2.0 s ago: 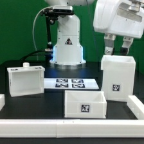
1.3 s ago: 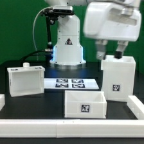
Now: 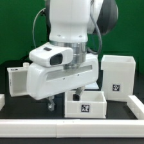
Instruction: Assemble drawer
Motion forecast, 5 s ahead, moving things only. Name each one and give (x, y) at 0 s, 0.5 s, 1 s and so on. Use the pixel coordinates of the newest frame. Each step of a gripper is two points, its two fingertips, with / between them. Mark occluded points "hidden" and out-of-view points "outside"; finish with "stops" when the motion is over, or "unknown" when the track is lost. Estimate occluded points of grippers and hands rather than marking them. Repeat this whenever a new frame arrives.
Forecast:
white drawer tray with knob: (85, 104) (82, 104) (71, 105) (54, 106) (38, 107) (34, 108) stops
gripper: (55, 108)/(75, 101) (53, 111)/(67, 106) (58, 109)/(59, 109) (26, 118)/(27, 118) (26, 120)/(26, 119) (29, 93)/(38, 85) (37, 85)/(47, 76) (62, 69)/(71, 64) (68, 66)/(76, 62) (82, 59)/(87, 56) (102, 59)/(106, 56)

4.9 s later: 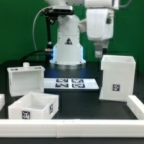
large white drawer housing: (118, 78) (118, 78) (118, 78) (105, 81) (110, 85) (121, 94) (123, 95) (123, 96) (123, 96) stops
gripper: (99, 56)/(102, 54) (108, 68)/(112, 64) (108, 68)/(110, 66) (96, 69)/(96, 68) (99, 71)/(99, 71) (108, 79)/(108, 79) (118, 83)/(118, 83) (117, 86)/(117, 86) (116, 87)/(116, 87) (118, 85)/(115, 79) (110, 63)/(107, 57)

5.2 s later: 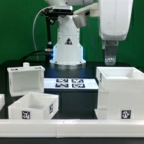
white drawer tray with knob: (34, 108) (34, 108) (34, 108) (34, 108) (34, 108) (34, 108) (37, 107) (52, 104) (70, 105) (74, 107) (79, 108)
gripper: (107, 64)/(104, 59) (47, 76)/(57, 68) (39, 81)/(50, 75) (30, 90)/(42, 83) (32, 101)/(44, 93) (34, 110)/(46, 101) (37, 107)/(43, 103) (58, 102)/(58, 102) (68, 102)/(68, 102) (73, 103)/(73, 102) (78, 103)/(78, 102)

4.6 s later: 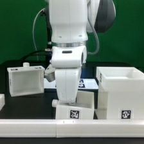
white drawer tray with knob: (75, 108) (80, 108) (85, 108) (88, 109) (92, 109) (98, 109) (97, 110) (97, 110) (97, 110) (97, 110) (105, 109)
gripper: (72, 103)/(72, 102) (78, 103)/(78, 102) (80, 104)/(80, 103) (80, 105)/(80, 105) (80, 106)/(80, 105) (89, 106)/(89, 106) (88, 107)/(88, 105) (82, 96)/(81, 87) (63, 110)/(62, 98) (62, 118)/(63, 105) (90, 109)/(90, 97)

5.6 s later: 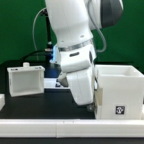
white drawer tray with knob: (115, 107) (93, 106) (101, 107) (109, 108) (116, 108) stops
large white drawer housing: (119, 94) (99, 93) (105, 93) (113, 94) (120, 94) stops
gripper: (92, 109)/(93, 97) (68, 109)/(71, 97) (67, 113)/(70, 100) (90, 113)/(93, 100) (91, 115)/(93, 102) (89, 115)/(92, 102) (71, 112)/(76, 101) (70, 112)/(75, 101) (46, 90)/(59, 86) (39, 90)/(54, 86) (46, 83)/(66, 80)

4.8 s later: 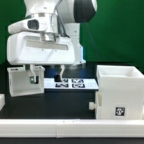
gripper: (36, 83)/(56, 82) (51, 83)/(71, 79) (48, 77)/(67, 73) (35, 79)/(56, 77) (36, 81)/(58, 78) (39, 79)/(60, 77) (34, 80)/(54, 78) (36, 80)/(56, 78) (37, 80)/(56, 78) (32, 82)/(52, 80) (33, 82)/(49, 80)

